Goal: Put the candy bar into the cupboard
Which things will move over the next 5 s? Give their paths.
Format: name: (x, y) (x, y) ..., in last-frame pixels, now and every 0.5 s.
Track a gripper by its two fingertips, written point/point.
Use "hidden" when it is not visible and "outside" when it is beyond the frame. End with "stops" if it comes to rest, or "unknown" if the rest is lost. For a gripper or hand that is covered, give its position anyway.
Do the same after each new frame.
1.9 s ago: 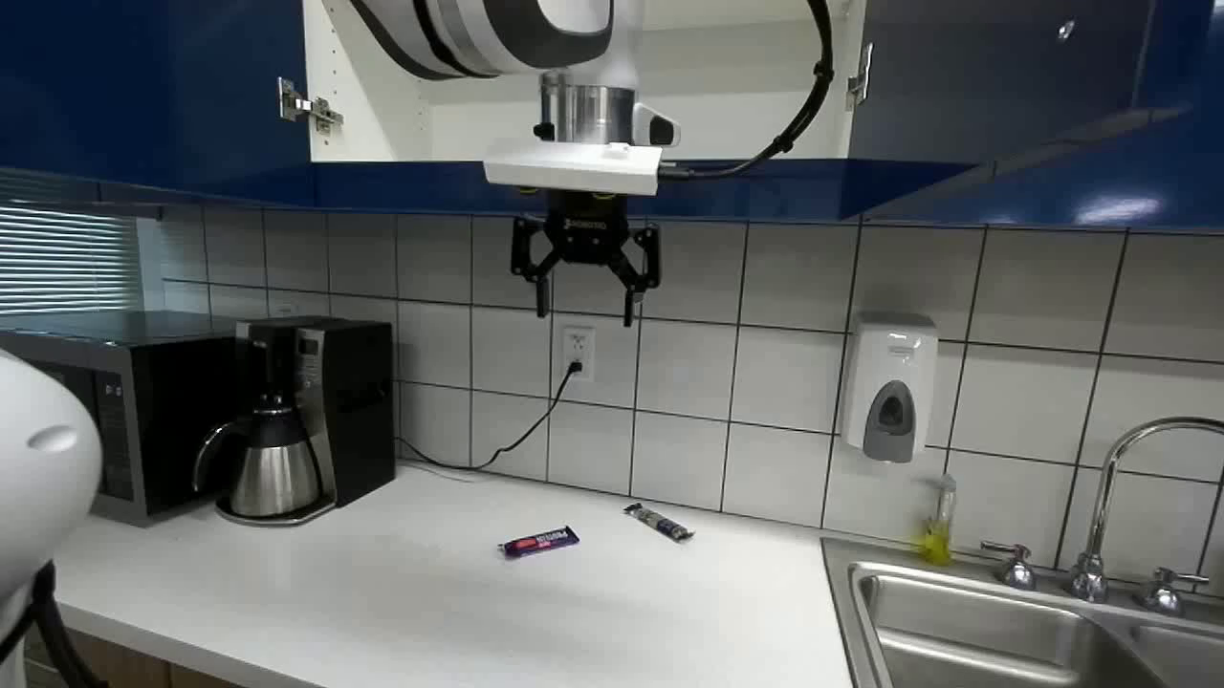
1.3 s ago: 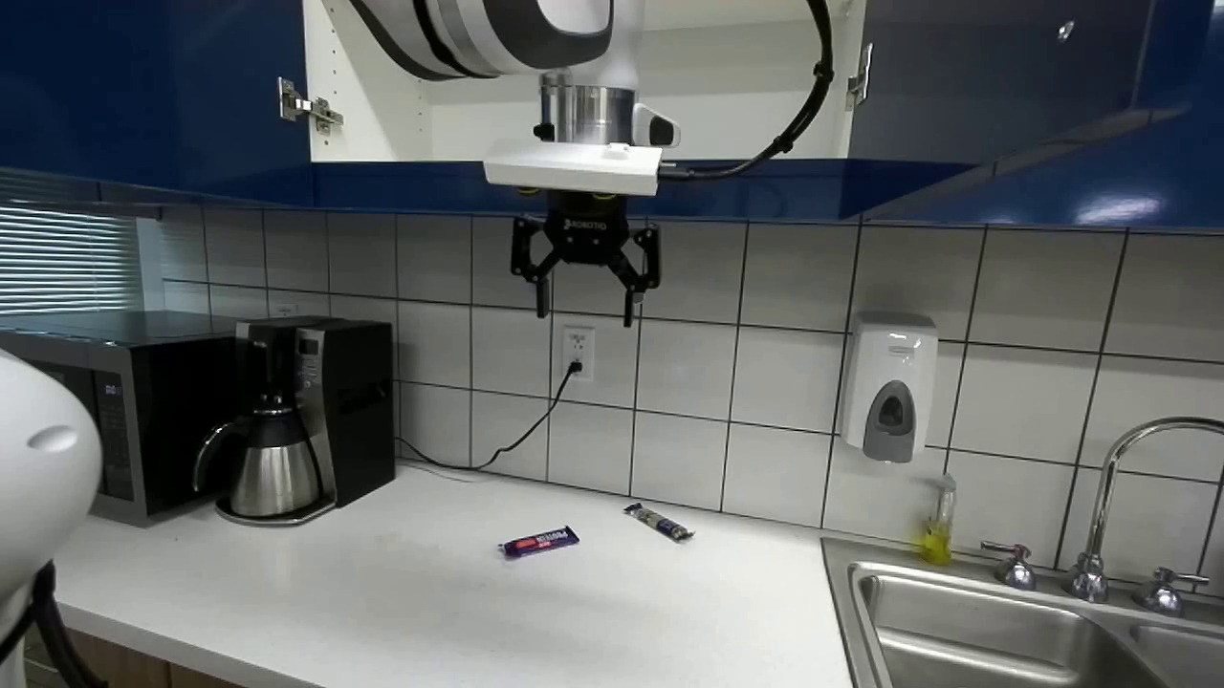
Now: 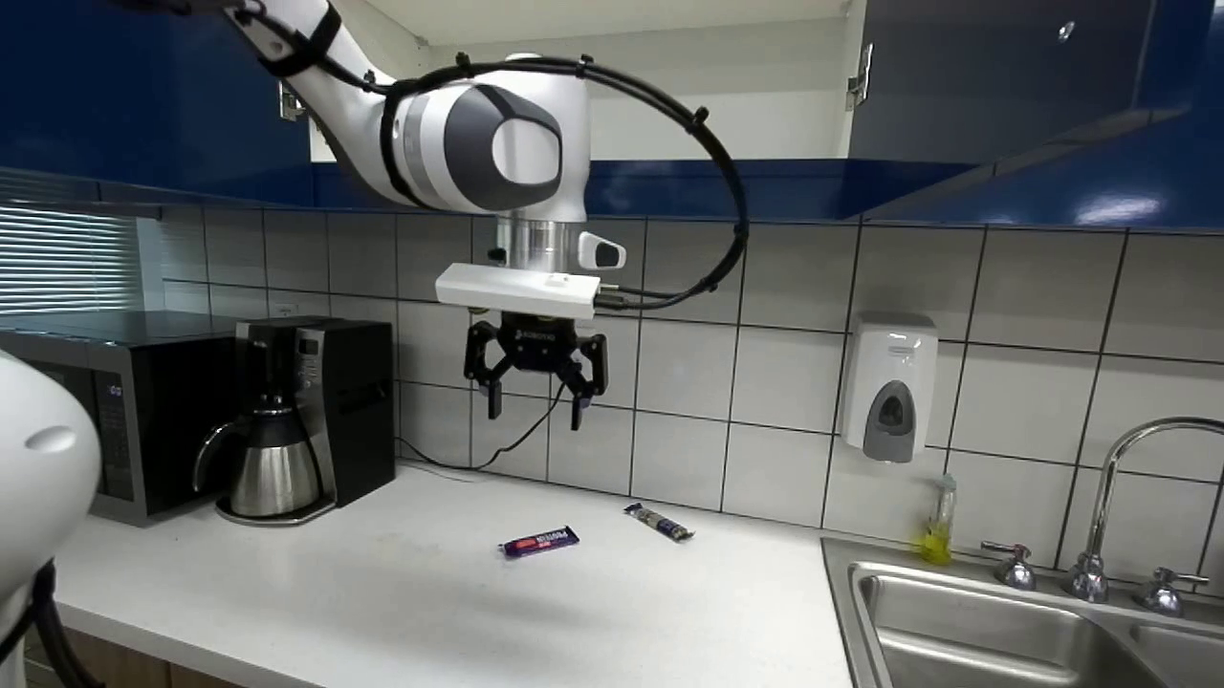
gripper: (575, 425)/(499, 418) (551, 476)/(480, 470) (532, 507)/(470, 497) (529, 522)/(477, 508) (541, 525)/(495, 511) (541, 523)/(501, 508) (549, 530)/(513, 513) (552, 536)/(521, 518) (556, 541)/(528, 521) (559, 545)/(531, 526) (561, 549)/(533, 530)

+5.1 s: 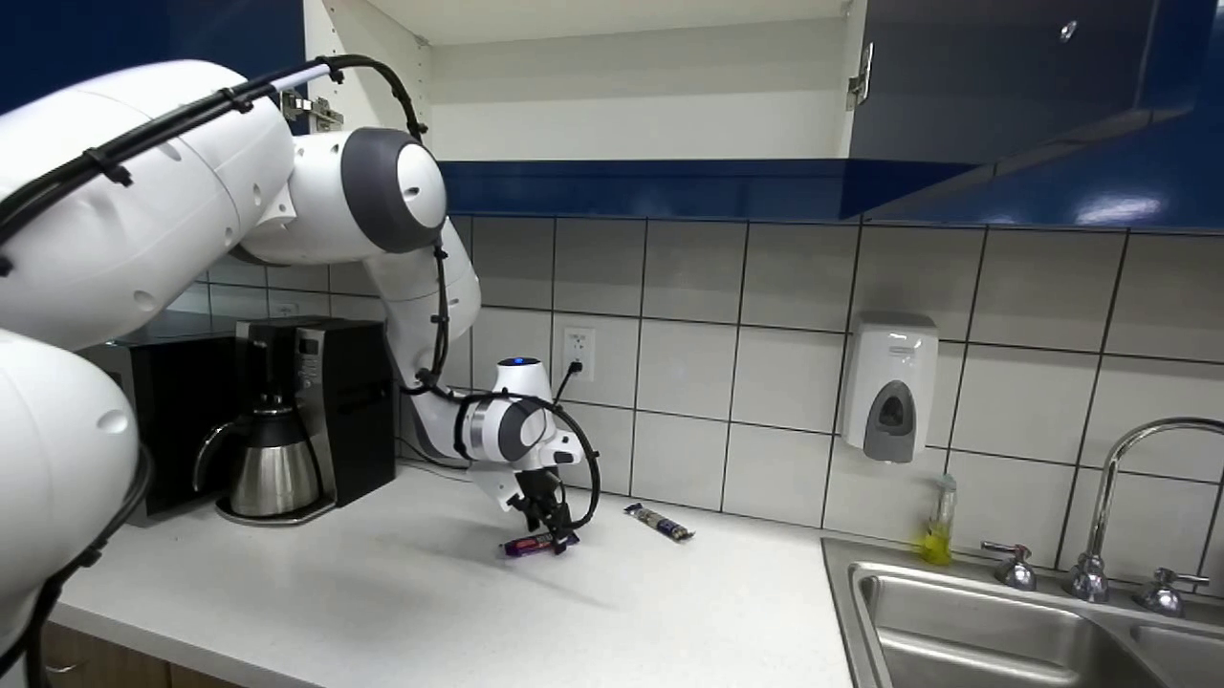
purple and red candy bar: (539, 543) (541, 543) (541, 543) (542, 543) (541, 534) (541, 511) (543, 503) (535, 510) (522, 528) (504, 529) (488, 494)
gripper: (561, 550)/(534, 530) (559, 547)/(547, 538) (560, 546)/(549, 538) (561, 546)/(548, 538) (558, 537)/(542, 532) (558, 511)/(540, 507) (561, 501)/(541, 499) (555, 509)/(534, 507) (544, 529)/(520, 528) (525, 531)/(498, 531) (511, 494)/(482, 496)

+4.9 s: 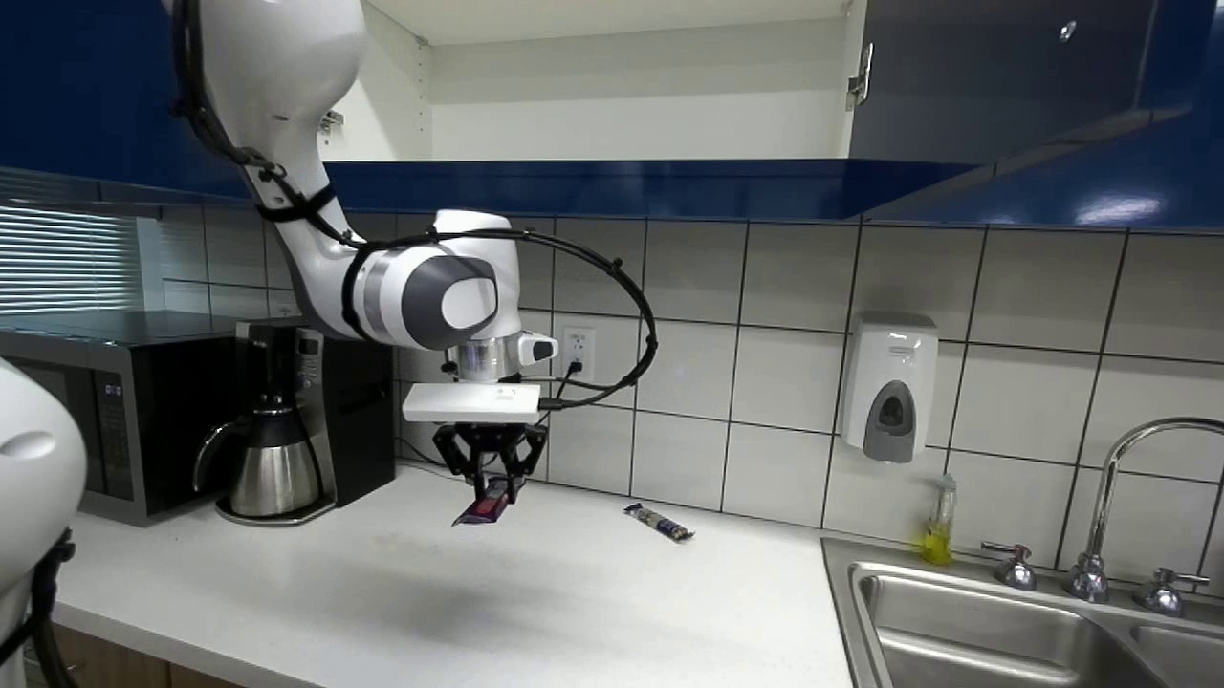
purple and red candy bar: (490, 503) (475, 440) (470, 368) (475, 286) (483, 207) (491, 133) (497, 108) (508, 106) (521, 119) (531, 134) (537, 146)
gripper: (512, 501)/(484, 502) (501, 442)/(471, 443) (493, 369)/(462, 369) (502, 292)/(471, 293) (509, 201)/(478, 203) (516, 133)/(487, 135) (520, 108)/(492, 111) (530, 105)/(504, 109) (540, 119)/(515, 122) (548, 134)/(526, 137) (553, 147)/(531, 149)

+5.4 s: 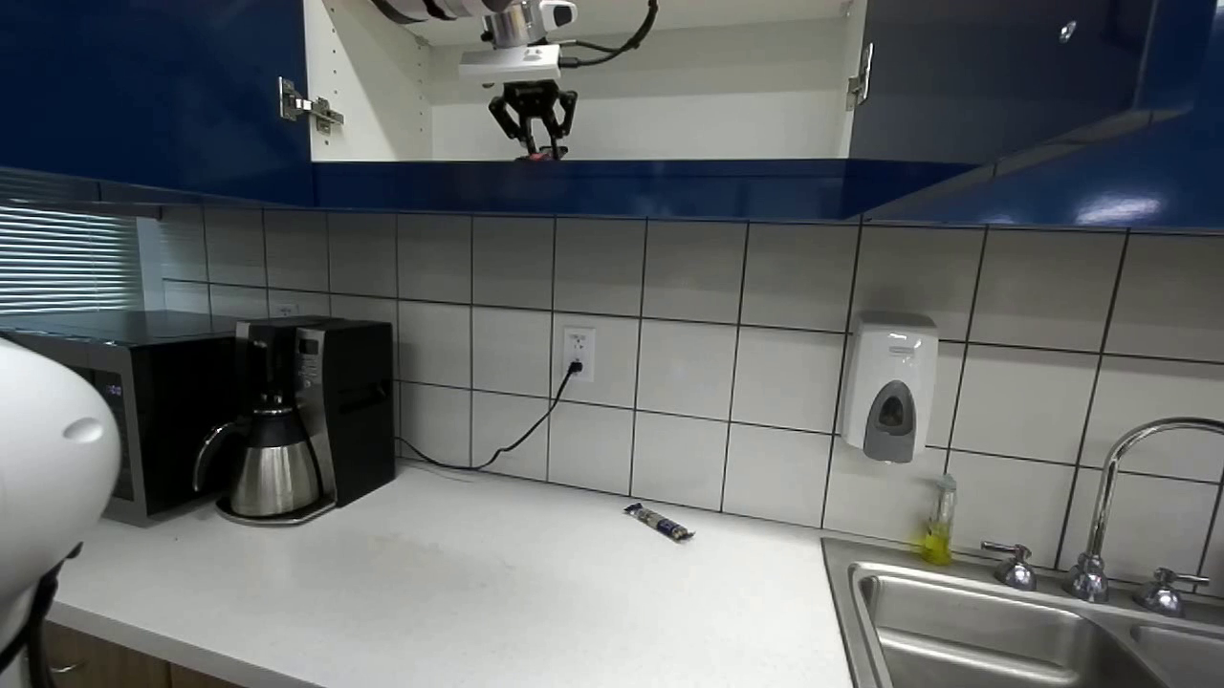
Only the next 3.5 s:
gripper: (557, 158)/(536, 160) (570, 162)/(533, 166) (582, 154)/(532, 159) (584, 138)/(533, 144) (579, 121)/(524, 127) (573, 97)/(513, 104) (558, 120)/(490, 124) (528, 188)/(454, 188)

